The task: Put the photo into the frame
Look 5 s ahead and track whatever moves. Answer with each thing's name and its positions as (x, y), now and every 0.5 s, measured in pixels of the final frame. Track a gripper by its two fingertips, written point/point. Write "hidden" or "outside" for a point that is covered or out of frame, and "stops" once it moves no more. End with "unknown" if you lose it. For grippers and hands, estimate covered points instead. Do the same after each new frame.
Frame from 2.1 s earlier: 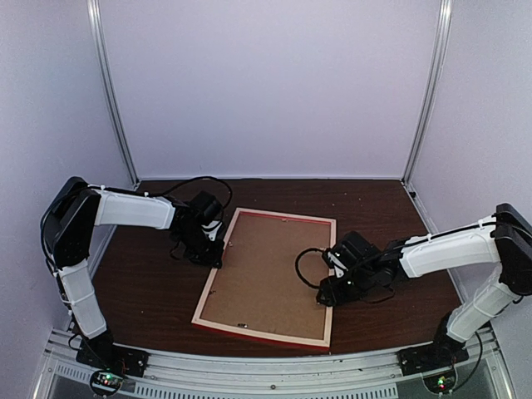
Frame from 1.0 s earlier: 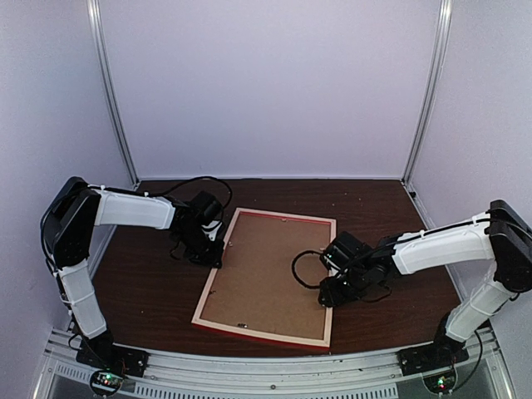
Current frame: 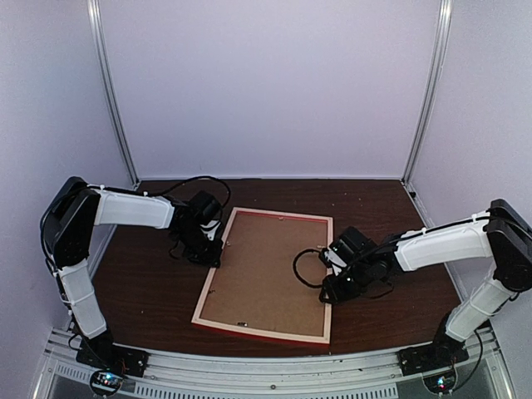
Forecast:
robot's right gripper: (321, 300)/(332, 297) (322, 300)/(331, 297) (323, 294)/(330, 293) (319, 293)/(330, 292) (320, 292)/(331, 290) (321, 291)/(331, 287) (319, 271)/(334, 270) (317, 249)/(331, 251) (314, 242)/(327, 244) (312, 238)/(327, 241) (311, 231)/(325, 235)

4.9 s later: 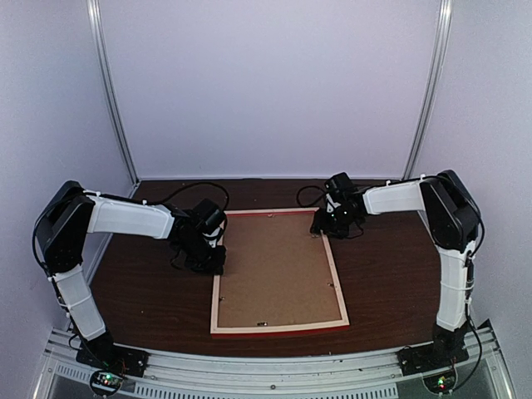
robot's right gripper: (311, 231)/(325, 235) (312, 234)/(326, 235) (315, 237)/(328, 237) (319, 241)/(332, 239) (325, 244)/(336, 242) (325, 247)/(337, 245) (328, 252)/(340, 249) (332, 253)/(342, 250) (333, 253)/(341, 251) (331, 245)/(340, 244) (331, 243)/(340, 242)

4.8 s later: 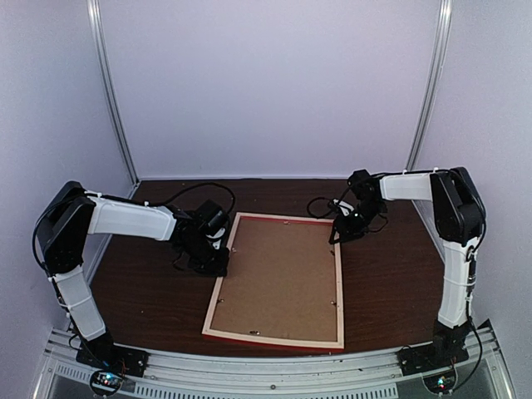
robot's left gripper: (220, 274)/(226, 274) (220, 274)/(227, 275) (221, 276)/(233, 277) (213, 263)/(232, 265) (215, 240)/(232, 239) (223, 238)/(231, 238) (224, 237)/(230, 237) stops
robot's right gripper: (331, 242)/(340, 242) (331, 247)/(342, 246) (334, 252)/(342, 253) (330, 239)/(335, 239) (324, 230)/(334, 230) (329, 239)/(340, 240) (330, 238)/(342, 237) (327, 239)/(339, 239) (329, 236)/(342, 235) (330, 240)/(342, 238) (330, 242)/(342, 240)

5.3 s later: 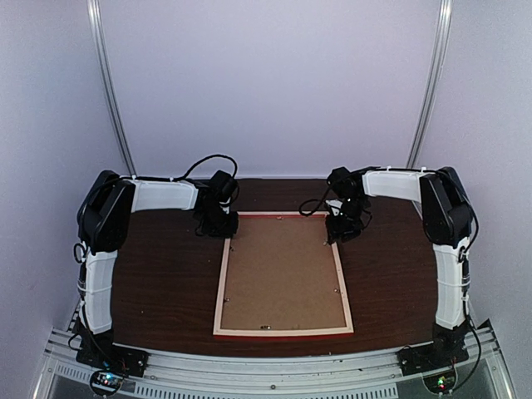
robot's right gripper: (330, 243)/(342, 241) (328, 246)/(340, 244) (325, 245)/(338, 243) (325, 242)/(337, 240) (327, 238)/(336, 238) (328, 236)/(335, 237) (326, 235)/(335, 236) (326, 230)/(335, 232) (326, 231)/(336, 233) (330, 234)/(341, 236) (330, 236)/(341, 236)

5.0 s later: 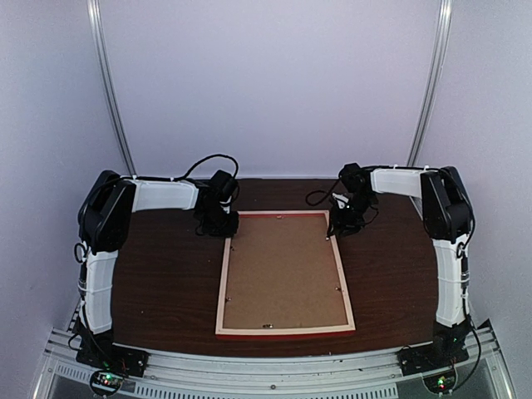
robot's right gripper: (330, 236)/(341, 236) (333, 236)/(341, 236) (329, 236)/(338, 236) (329, 237)/(337, 237) (332, 237)/(338, 236) (332, 237)/(339, 237) (327, 238)/(337, 238) (330, 239)/(338, 239) (332, 239)/(339, 239) (331, 238)/(337, 238) (325, 232)/(331, 232)

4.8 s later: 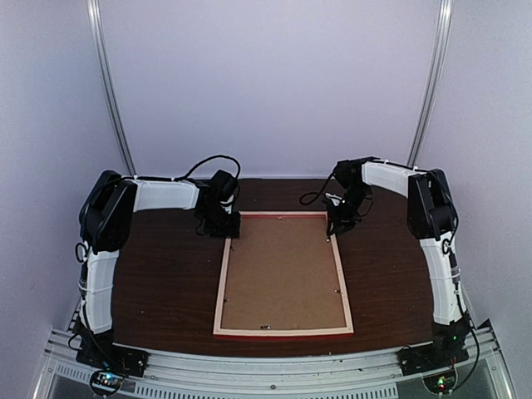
robot's right gripper: (329, 236)/(334, 236) (316, 226)/(326, 226) (316, 223)/(327, 224) (322, 229)/(333, 229) (319, 226)/(331, 227) (321, 228)/(331, 228) (323, 229)/(330, 229) (323, 229)/(332, 229) (325, 228)/(331, 229) (327, 227)/(333, 228) (324, 226)/(336, 228)

